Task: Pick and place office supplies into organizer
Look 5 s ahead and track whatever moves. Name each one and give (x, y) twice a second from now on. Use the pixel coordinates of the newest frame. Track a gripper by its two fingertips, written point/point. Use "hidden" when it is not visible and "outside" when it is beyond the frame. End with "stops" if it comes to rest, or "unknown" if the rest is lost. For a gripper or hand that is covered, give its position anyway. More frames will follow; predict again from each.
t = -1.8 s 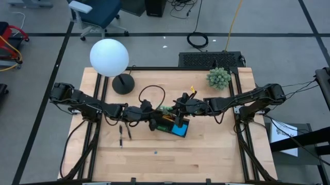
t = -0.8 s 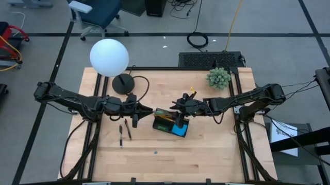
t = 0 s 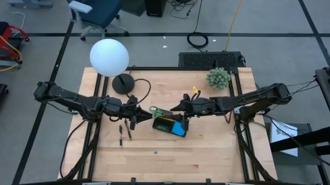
robot's left gripper: (152, 116)/(152, 118) (148, 129)/(148, 129) (137, 139)/(139, 139) (117, 140)/(120, 141) (117, 129)/(120, 130) (116, 136)/(121, 136) (119, 136)/(126, 136) (118, 134)/(124, 133) (118, 134)/(123, 133) (120, 133)/(120, 133) (122, 132)/(122, 132)
robot's right gripper: (169, 115)/(170, 111) (178, 104)/(178, 99) (182, 102)/(182, 96) stops

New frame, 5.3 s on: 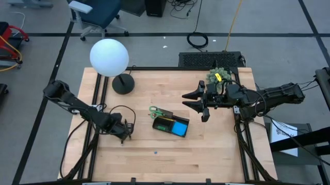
black and silver pen: (122, 134) (127, 132) (136, 130) (146, 123) (154, 112) (160, 104) (164, 107) (167, 109) (168, 109) (167, 112) (166, 114)
robot's left gripper: (123, 131)/(123, 131) (128, 129)/(128, 129) (138, 127)/(138, 127) (147, 119)/(147, 120) (152, 103)/(152, 104) (162, 102)/(163, 102) (168, 105)/(168, 106) (170, 108)/(170, 109) (169, 109)/(170, 110) (169, 108)/(170, 111) (169, 106)/(171, 110)

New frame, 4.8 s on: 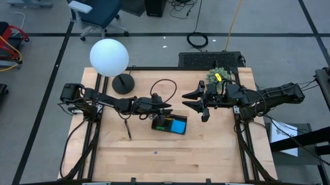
robot's left gripper: (172, 106)/(173, 110) (157, 104)/(160, 107) (131, 115)/(135, 115) (123, 121)/(127, 120) (124, 124)/(128, 123) (124, 129)/(129, 128) (128, 135)/(132, 134) (123, 132)/(131, 130) (122, 127)/(131, 125) stops

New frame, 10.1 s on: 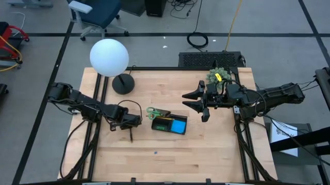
dark pen: (130, 132) (131, 133) (131, 133) (131, 133) (131, 133) (131, 133) (131, 132) (131, 129) (132, 126) (132, 121) (132, 112)
robot's left gripper: (130, 127)/(130, 127) (130, 128)/(131, 127) (131, 130)/(131, 130) (130, 134)/(134, 133) (130, 135)/(135, 134) (129, 134)/(132, 134) (130, 134)/(130, 134) (131, 132)/(131, 132) (132, 129)/(132, 129) (133, 123)/(133, 123) (133, 114)/(133, 114)

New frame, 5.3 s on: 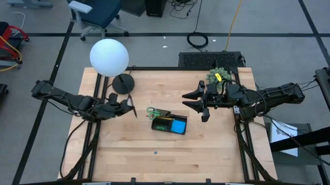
dark pen: (133, 106) (138, 98) (147, 96) (158, 96) (164, 101) (168, 107) (167, 109) (167, 109) stops
robot's left gripper: (134, 108)/(135, 108) (140, 99)/(140, 99) (149, 98)/(150, 98) (158, 98)/(159, 98) (164, 102)/(164, 103) (167, 109)/(168, 109) (166, 111)/(166, 111) (166, 111)/(166, 111) (166, 110)/(167, 112) (165, 110)/(167, 114) (163, 109)/(165, 113)

